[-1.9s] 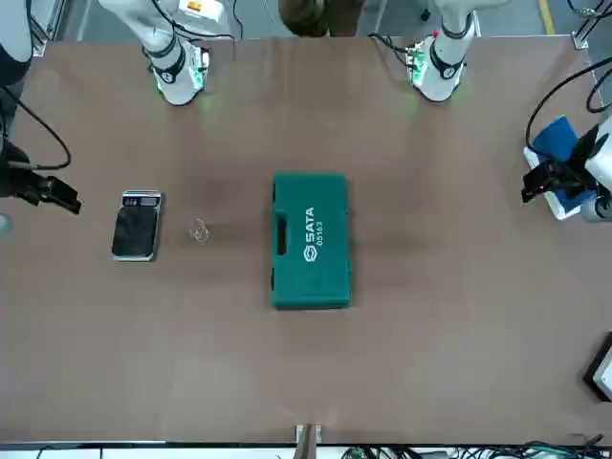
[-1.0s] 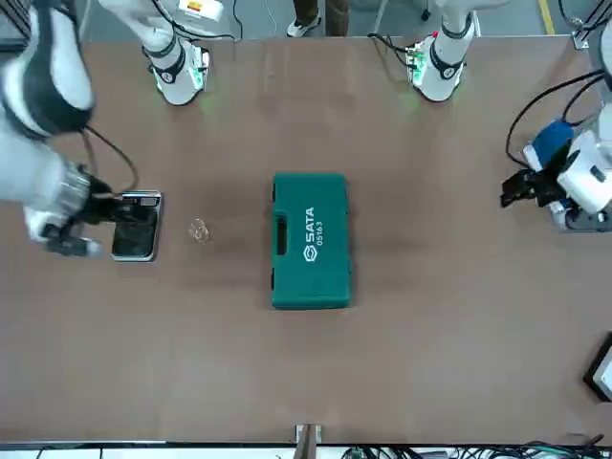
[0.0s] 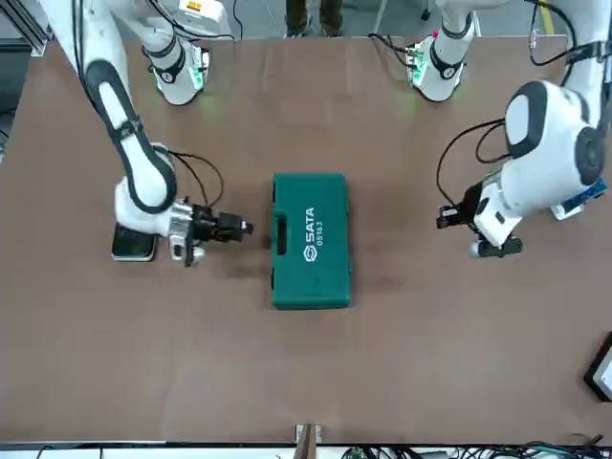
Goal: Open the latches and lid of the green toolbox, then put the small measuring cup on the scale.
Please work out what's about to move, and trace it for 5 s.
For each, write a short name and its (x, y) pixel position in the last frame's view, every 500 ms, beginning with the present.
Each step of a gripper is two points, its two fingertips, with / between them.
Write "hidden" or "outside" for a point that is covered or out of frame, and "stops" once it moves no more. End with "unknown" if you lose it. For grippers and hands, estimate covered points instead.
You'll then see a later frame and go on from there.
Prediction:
left gripper: (251, 233)/(252, 226) (267, 236)/(267, 228) (274, 232)/(274, 225) (274, 232)/(274, 224) (275, 233)/(275, 225) (275, 236)/(275, 228) (277, 238)/(277, 230) (282, 237)/(282, 229) (287, 234)/(287, 227) (296, 227)/(297, 220) (308, 218)/(309, 211)
right gripper: (438, 228)/(437, 221) (413, 232)/(412, 226) (402, 232)/(401, 226) (394, 225)/(393, 218) (389, 220)/(389, 214) (389, 221)/(389, 214) (389, 222)/(389, 215) (389, 223)/(389, 217) stops

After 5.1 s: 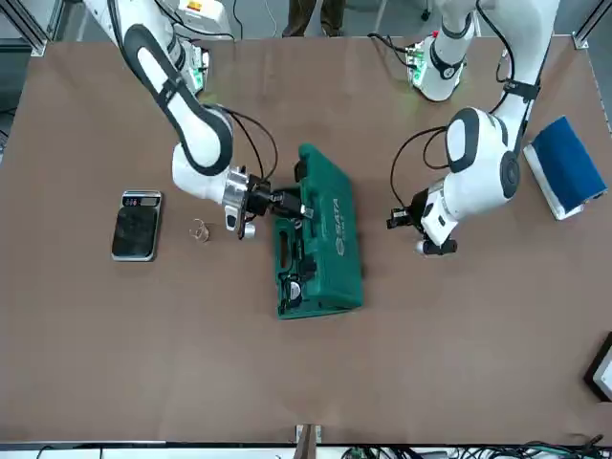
green toolbox: (319, 236) (320, 236) (322, 238) (336, 238) (339, 238) (341, 239) (345, 239) (347, 239) stops
left gripper: (310, 216)/(312, 209) (325, 204)/(327, 197) (346, 186)/(349, 180) (355, 190)/(358, 182) (346, 206)/(349, 197) (310, 232)/(313, 221) (244, 254)/(257, 237) (172, 230)/(191, 219) (132, 213)/(144, 204) (119, 207)/(122, 195) (143, 229)/(151, 218)
right gripper: (387, 228)/(387, 221) (387, 229)/(387, 223) (388, 231)/(387, 225) (390, 230)/(389, 223) (391, 229)/(390, 222) (395, 230)/(394, 223) (403, 233)/(402, 226) (410, 235)/(409, 228) (414, 237)/(413, 230) stops

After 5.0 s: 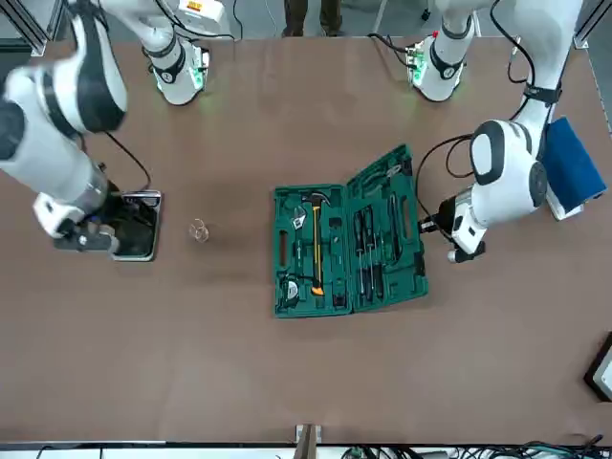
small clear measuring cup: (199, 230) (199, 230) (199, 230) (199, 230) (199, 230) (199, 230) (199, 230) (199, 230) (199, 233) (197, 234) (174, 233)
left gripper: (143, 229)/(151, 218) (182, 240)/(185, 228) (206, 237)/(210, 224) (212, 237)/(218, 224) (216, 236)/(222, 224) (214, 235)/(220, 224) (208, 238)/(214, 225) (206, 237)/(212, 226) (204, 238)/(210, 227) (201, 237)/(207, 227) (177, 237)/(184, 226)
right gripper: (417, 233)/(416, 227) (422, 234)/(421, 228) (422, 234)/(421, 228) (425, 235)/(424, 229) (425, 237)/(424, 230) (425, 239)/(424, 232) (427, 244)/(426, 237) (430, 248)/(428, 241) (453, 229)/(451, 222) (480, 207)/(478, 199) (508, 181)/(506, 172)

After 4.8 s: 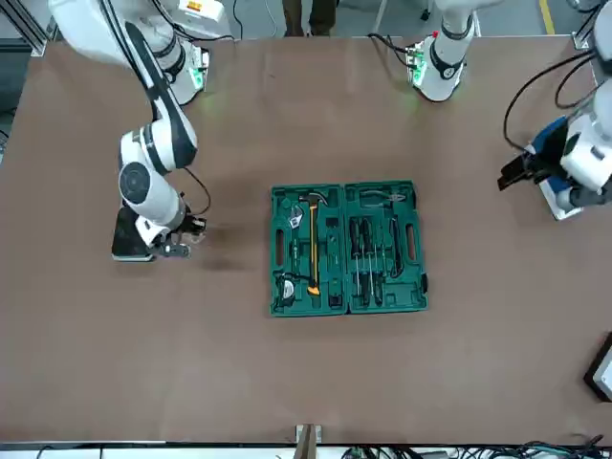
small clear measuring cup: (195, 232) (142, 234) (133, 228) stops
left gripper: (198, 236)/(205, 226) (145, 238)/(153, 228) (135, 232)/(142, 221) (133, 232)/(141, 221) (135, 234)/(142, 223) (135, 235)/(142, 224) (133, 236)/(142, 222) (131, 237)/(142, 219) (126, 236)/(137, 217) (115, 234)/(127, 213) (111, 208)/(118, 191)
right gripper: (500, 190)/(498, 182) (519, 167)/(517, 159) (516, 167)/(514, 159) (513, 165)/(511, 157) (514, 164)/(513, 156) stops

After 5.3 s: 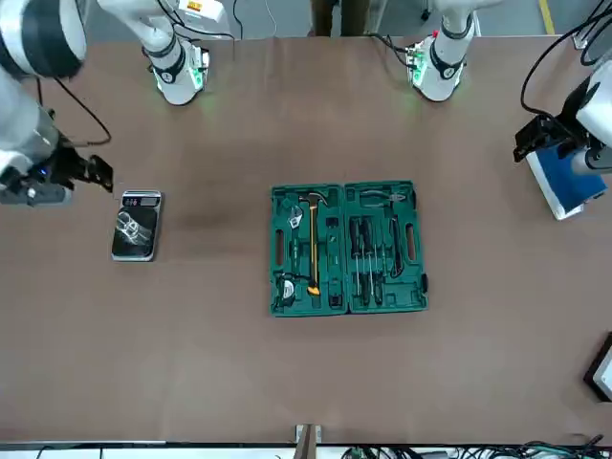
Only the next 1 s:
left gripper: (108, 192)/(112, 178) (70, 186)/(75, 175) (68, 197)/(73, 186)

